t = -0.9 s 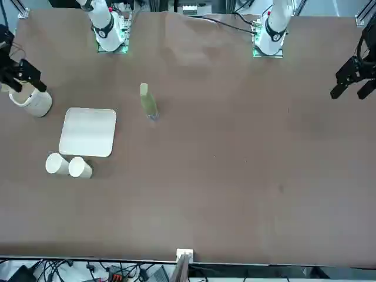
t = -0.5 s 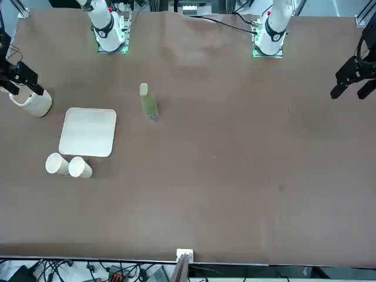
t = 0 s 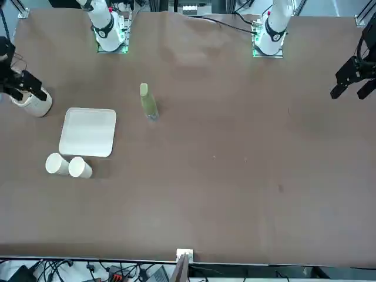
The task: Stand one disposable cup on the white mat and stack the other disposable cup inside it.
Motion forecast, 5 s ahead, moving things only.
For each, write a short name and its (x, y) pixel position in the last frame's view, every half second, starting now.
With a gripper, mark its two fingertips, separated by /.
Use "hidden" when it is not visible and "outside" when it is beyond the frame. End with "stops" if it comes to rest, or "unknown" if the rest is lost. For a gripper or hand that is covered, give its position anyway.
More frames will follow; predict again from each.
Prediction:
white disposable cup: (81, 167) (81, 167) (81, 167) (81, 167) (81, 167) (81, 167) (81, 159) (82, 143) (83, 126) (86, 124) (87, 122)
left gripper: (20, 99)/(45, 99) (39, 124)/(62, 124) (58, 150)/(80, 149) (69, 163)/(89, 163) (72, 165)/(89, 165) (74, 167)/(89, 166) (75, 160)/(89, 160) (76, 144)/(90, 144) (76, 128)/(90, 128) (78, 125)/(92, 125) (71, 125)/(88, 126)

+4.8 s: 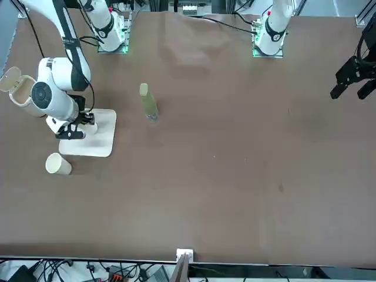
white disposable cup: (58, 164) (58, 164) (58, 164) (58, 164) (58, 164) (58, 164) (55, 157) (56, 134) (70, 114) (75, 111) (79, 114)
left gripper: (78, 123)/(93, 123) (65, 127)/(83, 128) (55, 139)/(75, 139) (48, 157)/(69, 157) (51, 162)/(71, 161) (52, 163)/(68, 163) (48, 156)/(62, 156) (49, 132)/(65, 132) (63, 112)/(77, 111) (68, 109)/(82, 109) (70, 112)/(84, 111)

